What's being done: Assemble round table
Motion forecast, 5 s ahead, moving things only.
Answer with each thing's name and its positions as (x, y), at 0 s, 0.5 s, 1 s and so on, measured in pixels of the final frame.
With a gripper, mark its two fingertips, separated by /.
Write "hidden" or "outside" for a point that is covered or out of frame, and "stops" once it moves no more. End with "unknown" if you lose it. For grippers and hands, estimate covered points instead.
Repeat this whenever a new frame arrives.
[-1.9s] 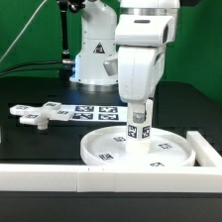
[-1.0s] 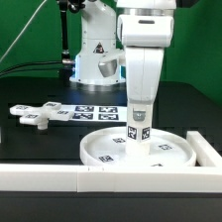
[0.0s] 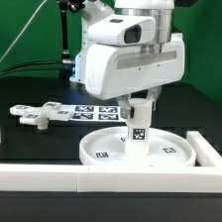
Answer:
gripper: (130, 117)/(147, 111) (128, 115)/(152, 113) (129, 113)/(152, 115) (130, 112)/(149, 116) (138, 112)/(148, 118) (139, 110)/(151, 119) (151, 89)/(178, 95) (141, 79)/(166, 84) (134, 81)/(170, 83) (127, 86)/(164, 84) (73, 91)/(109, 88)

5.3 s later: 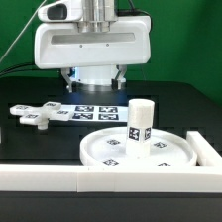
white cross-shaped table base: (42, 114) (42, 114) (42, 114) (42, 114) (42, 114) (42, 114) (42, 114) (42, 114) (47, 110) (77, 94) (110, 78)
gripper: (76, 92)/(112, 89) (41, 99)/(74, 95) (37, 99)/(70, 95) (27, 103)/(59, 100) (24, 107)/(55, 104) (25, 111)/(56, 107) (25, 115)/(55, 111) (30, 115)/(52, 112) (33, 114)/(53, 111) (67, 93)/(88, 91) (110, 71)/(134, 69)

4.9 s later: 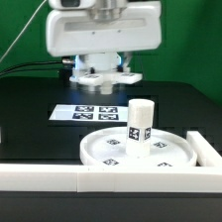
white cross-shaped table base: (107, 78) (123, 78) (140, 77) (144, 78) (144, 82) (144, 87) (143, 92) (142, 95) stops
gripper: (101, 74)/(124, 72) (125, 76)/(150, 74) (126, 76)/(151, 74) (131, 76)/(157, 74) (127, 83)/(153, 81) (130, 85)/(156, 83) (127, 90)/(152, 88) (128, 94)/(153, 92) (128, 94)/(153, 92) (128, 94)/(154, 93) (129, 94)/(155, 94)

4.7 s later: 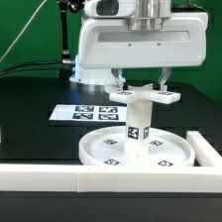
gripper: (128, 94)/(154, 93) (130, 94)/(156, 95) (134, 93)/(153, 96) (138, 93)/(147, 97) (145, 94)/(140, 98) (146, 93)/(137, 98) (150, 80)/(142, 86) (149, 85)/(155, 91) (145, 83)/(168, 87) (137, 82)/(174, 83) (133, 83)/(173, 80)

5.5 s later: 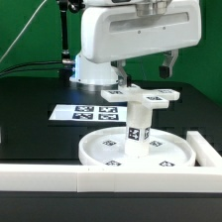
white round tabletop: (137, 153) (137, 153) (137, 153) (137, 153) (137, 153) (137, 153) (137, 153) (137, 152) (137, 151) (132, 151) (131, 151)
white cylindrical table leg: (139, 125) (139, 125) (139, 125) (139, 125) (139, 125) (139, 125) (139, 125) (138, 124) (138, 124) (134, 123) (133, 124)
white cross-shaped table base: (140, 97) (140, 97) (140, 97) (140, 97) (141, 96) (141, 97) (141, 97) (141, 97) (140, 96) (136, 97) (135, 97)
gripper: (129, 85)/(161, 77) (136, 86)/(156, 78) (134, 92)/(144, 84) (133, 97)/(144, 88) (134, 98)/(149, 89) (129, 98)/(147, 89) (132, 98)/(152, 88) (131, 98)/(147, 90) (133, 97)/(146, 91) (125, 96)/(146, 92) (122, 96)/(148, 94)

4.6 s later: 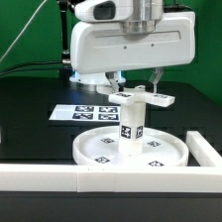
white round tabletop: (131, 151) (131, 151) (132, 151) (134, 152) (137, 152) stops
white cylindrical table leg: (132, 123) (133, 124) (134, 124) (136, 124) (138, 124) stops
white cross-shaped table base: (135, 97) (135, 97) (135, 97) (137, 98) (139, 98) (141, 98) stops
gripper: (123, 96)/(146, 92) (122, 96)/(149, 94) (124, 95)/(148, 96) (130, 95)/(146, 97) (138, 94)/(146, 98) (143, 94)/(139, 98) (148, 94)/(134, 98) (153, 78)/(134, 81) (151, 77)/(140, 78) (146, 77)/(166, 77) (136, 79)/(170, 76)

